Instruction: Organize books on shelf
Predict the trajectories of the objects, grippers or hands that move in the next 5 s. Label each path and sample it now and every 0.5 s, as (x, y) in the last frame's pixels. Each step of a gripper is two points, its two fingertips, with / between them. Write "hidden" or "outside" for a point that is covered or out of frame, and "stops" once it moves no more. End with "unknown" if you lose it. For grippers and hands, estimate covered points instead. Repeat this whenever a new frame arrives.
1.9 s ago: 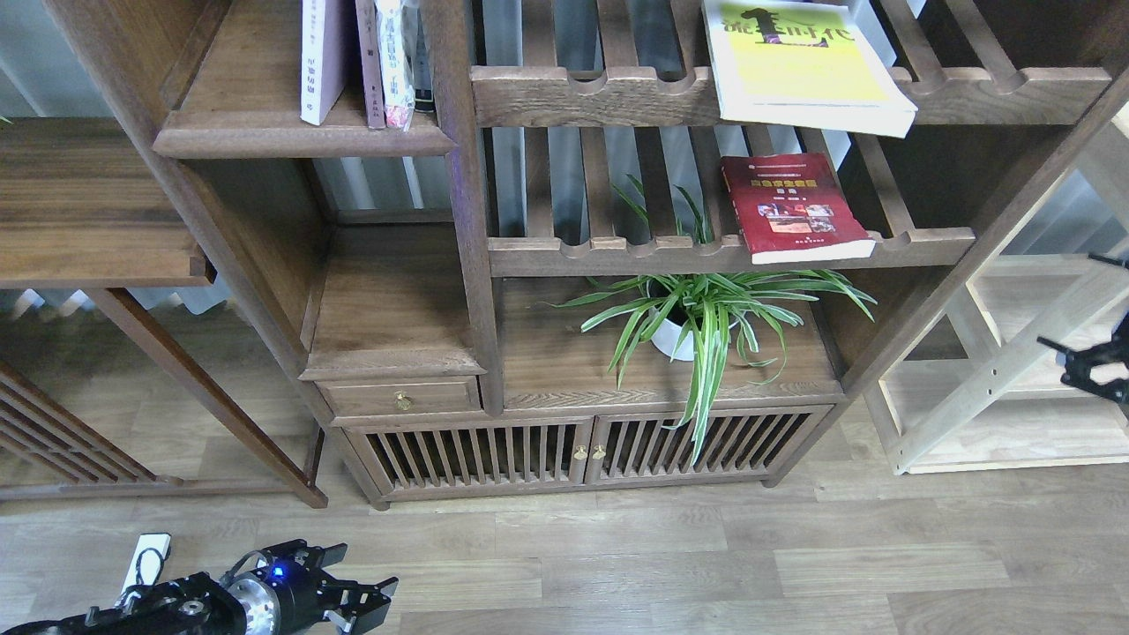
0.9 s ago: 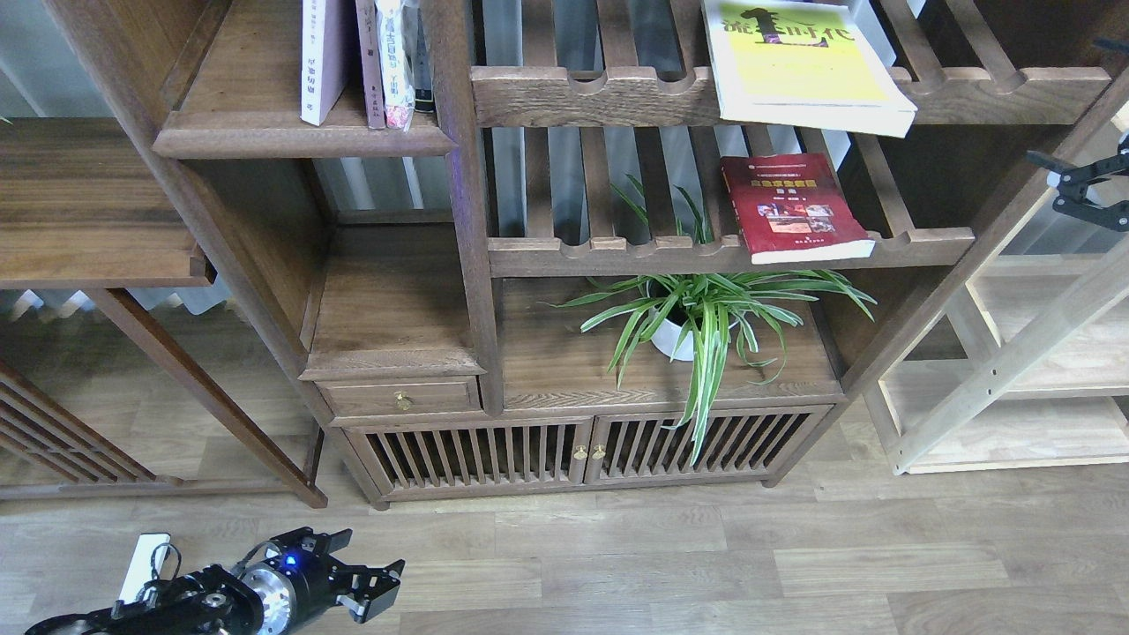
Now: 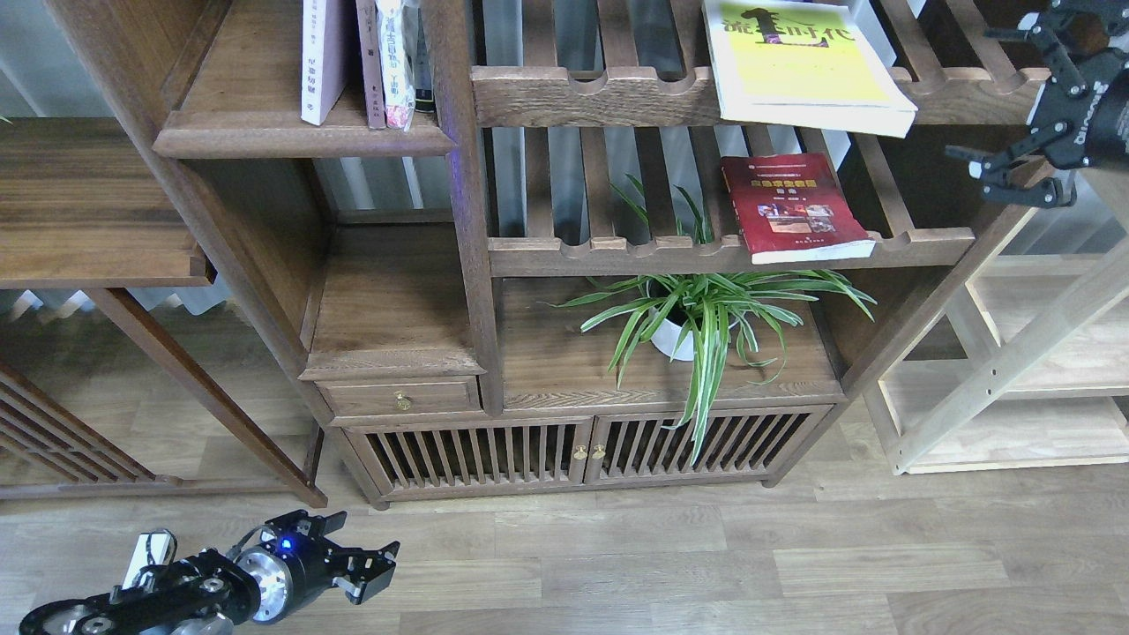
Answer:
yellow book with white back cover: (804, 62) (804, 62) (804, 62) (804, 62) (803, 59) (806, 50) (847, 14) (1005, 1) (1065, 35) (1098, 139) (1089, 319)
robot's left gripper: (377, 510)/(355, 565) (373, 504)/(351, 559) (370, 502)/(348, 557) (369, 502)/(347, 557) (366, 501)/(344, 556) (364, 502)/(342, 556) (356, 500)/(335, 554) (349, 497)/(327, 552) (350, 497)/(328, 551) (363, 474)/(342, 528) (427, 420)/(406, 470)
robot's right gripper: (945, 55)/(1013, 57) (900, 90)/(968, 83) (841, 60)/(908, 49) (805, 64)/(863, 53) (807, 54)/(823, 51) (849, 48)/(849, 48) outside outside outside outside outside

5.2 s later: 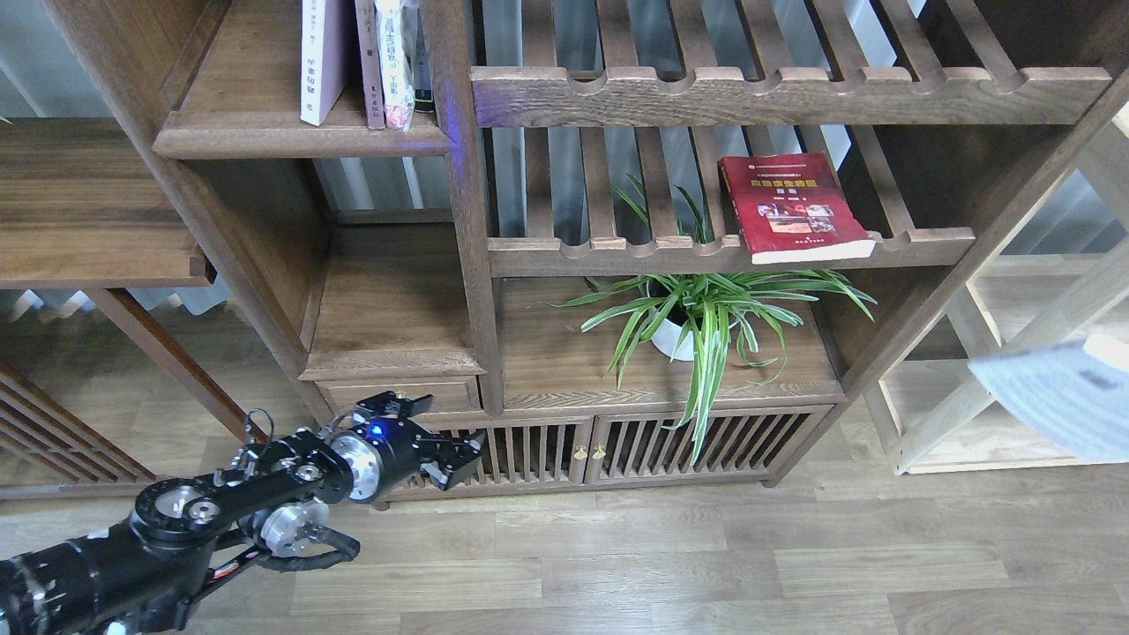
yellow book with white back cover: (1083, 399) (1044, 456) (944, 487) (787, 508) (713, 539) (658, 516) (609, 486) (589, 458) (587, 458) (588, 466) (594, 468)
robot's left gripper: (452, 399)/(430, 449) (541, 395)/(517, 445) (558, 404)/(535, 462) (585, 484)/(554, 541) (601, 507)/(556, 551) (554, 461)/(507, 498) (562, 456)/(511, 486) (562, 462)/(511, 487) (558, 471)/(524, 485) (541, 483)/(541, 483) (547, 486)/(547, 486)
robot's right gripper: outside outside (983, 459)/(984, 459) (828, 482)/(828, 482) (750, 515)/(751, 515) (690, 504)/(691, 504) (652, 454)/(652, 454) (629, 424)/(629, 423) (619, 415)/(620, 415) (615, 413)/(616, 412) (610, 414)/(626, 412)

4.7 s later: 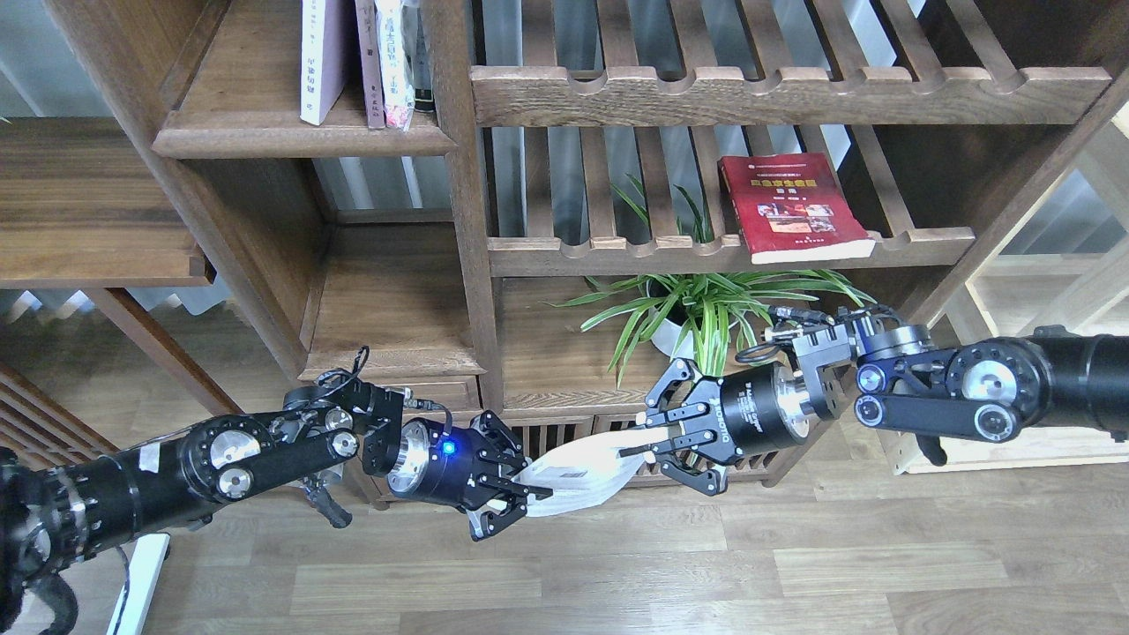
yellow book with white back cover: (589, 471) (598, 465) (612, 430) (565, 318) (479, 218) (381, 138) (331, 118) (278, 89) (187, 39) (113, 1) (98, 0)
robot's left gripper: (543, 485)/(543, 485) (552, 481)/(552, 481) (559, 451)/(559, 451) (526, 349)/(526, 349) (454, 260)/(454, 260) (375, 198)/(375, 198) (317, 175)/(317, 175) (309, 145)/(309, 145) (162, 67)/(162, 67) outside outside
robot's right gripper: (615, 411)/(616, 410) (612, 404)/(645, 407) (715, 389)/(759, 403) (867, 353)/(910, 385) (959, 405)/(1007, 444) (967, 440)/(1019, 477) (979, 458)/(1035, 495) (990, 467)/(1047, 504) (985, 466)/(1042, 501) (982, 466)/(1039, 500) (983, 477)/(1042, 510)

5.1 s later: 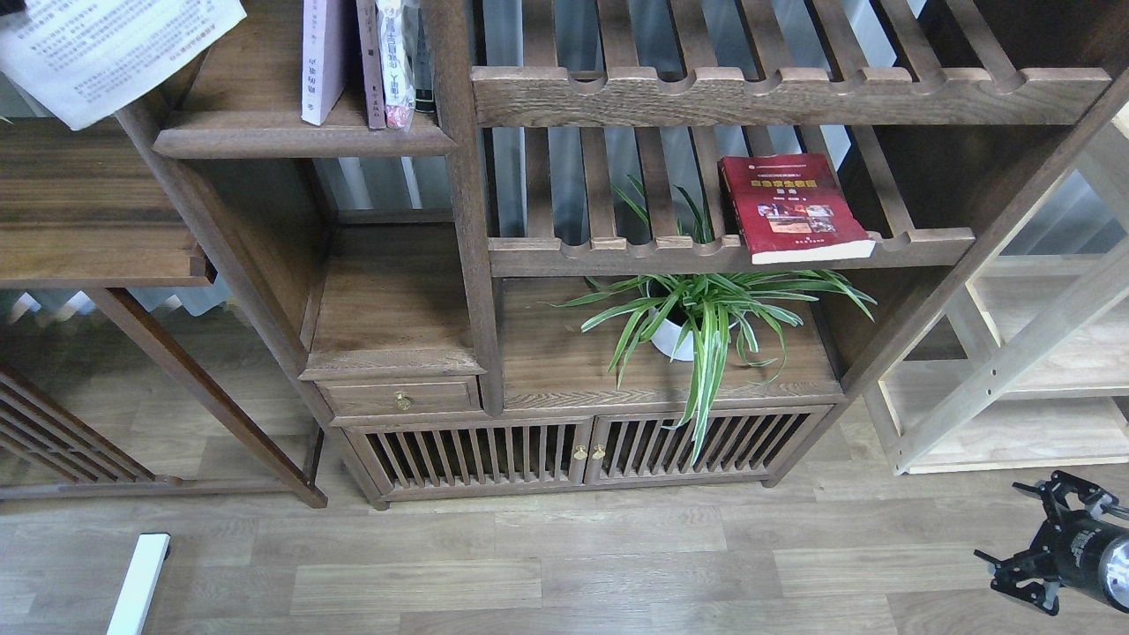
yellow book with white back cover: (95, 0) (134, 14) (164, 7) (177, 7) (178, 6) (214, 12) (243, 18) (256, 24) (272, 27) (290, 31) (291, 33)
robot's left gripper: outside (71, 24)/(71, 24) (111, 14)/(111, 14) (147, 29)/(147, 29) outside outside outside outside outside (301, 19)/(301, 19) outside/(297, 66)
robot's right gripper: (985, 480)/(1044, 513) (991, 490)/(1052, 523) (991, 490)/(1053, 523) (992, 491)/(1053, 524) (993, 498)/(1055, 530) (995, 501)/(1057, 535) (997, 510)/(1060, 543) (998, 519)/(1062, 552) (1000, 523)/(1063, 557) stops

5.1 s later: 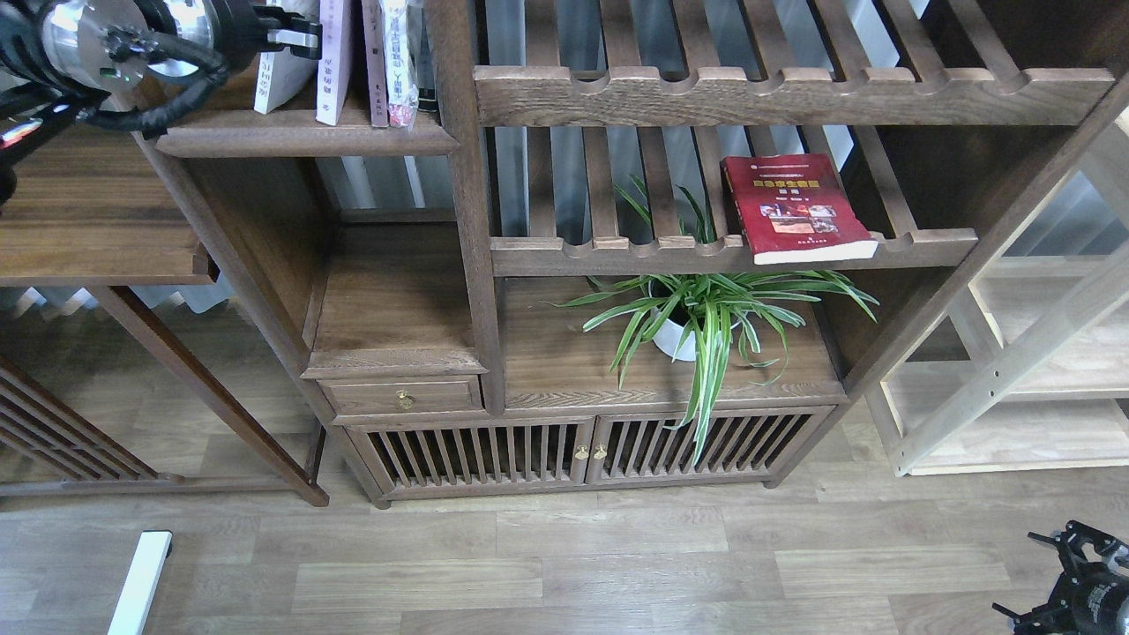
robot's left gripper: outside/(294, 76) outside/(284, 62) outside/(273, 75) (244, 39)/(228, 131) (251, 231)/(224, 311) (244, 446)/(208, 514) (281, 589)/outside outside outside stops
robot's right gripper: (999, 530)/(1064, 563) (999, 535)/(1064, 568) (999, 536)/(1064, 569) (998, 540)/(1063, 573) (1002, 544)/(1068, 577) (983, 513)/(1047, 540) (899, 427)/(955, 440) (801, 375)/(850, 374) (801, 262)/(853, 259) (798, 230)/(855, 220) (808, 214)/(852, 204)

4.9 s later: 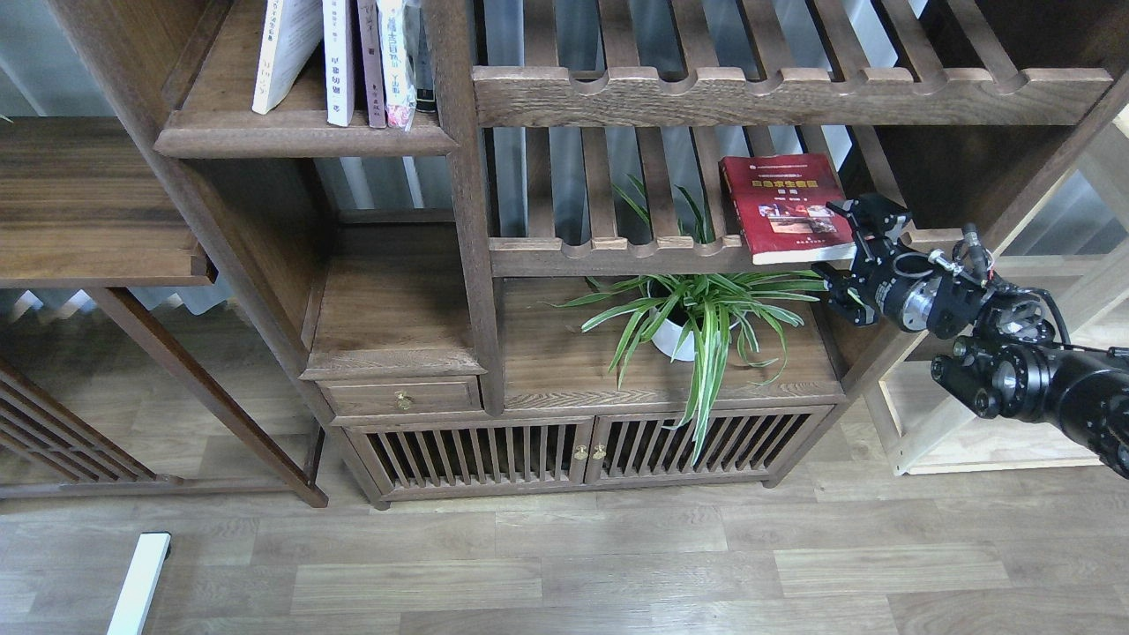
red book: (794, 206) (794, 206) (793, 206) (832, 225) (846, 239) (880, 278) (941, 320) (956, 399) (960, 458) (850, 514) (734, 568)
robot's left gripper: outside outside outside outside outside outside outside (278, 607)/outside (354, 519)/(330, 579) (449, 488)/(421, 541) (539, 545)/(497, 589)
robot's right gripper: (808, 214)/(856, 203) (814, 208)/(827, 205) (820, 207)/(820, 207) (863, 239)/(863, 239) (879, 249)/(880, 249) (921, 306)/(921, 306) (989, 331)/(989, 331) (1012, 401)/(1014, 401) (1029, 454)/(1031, 454) (901, 512)/(903, 512) (778, 548)/(779, 548)

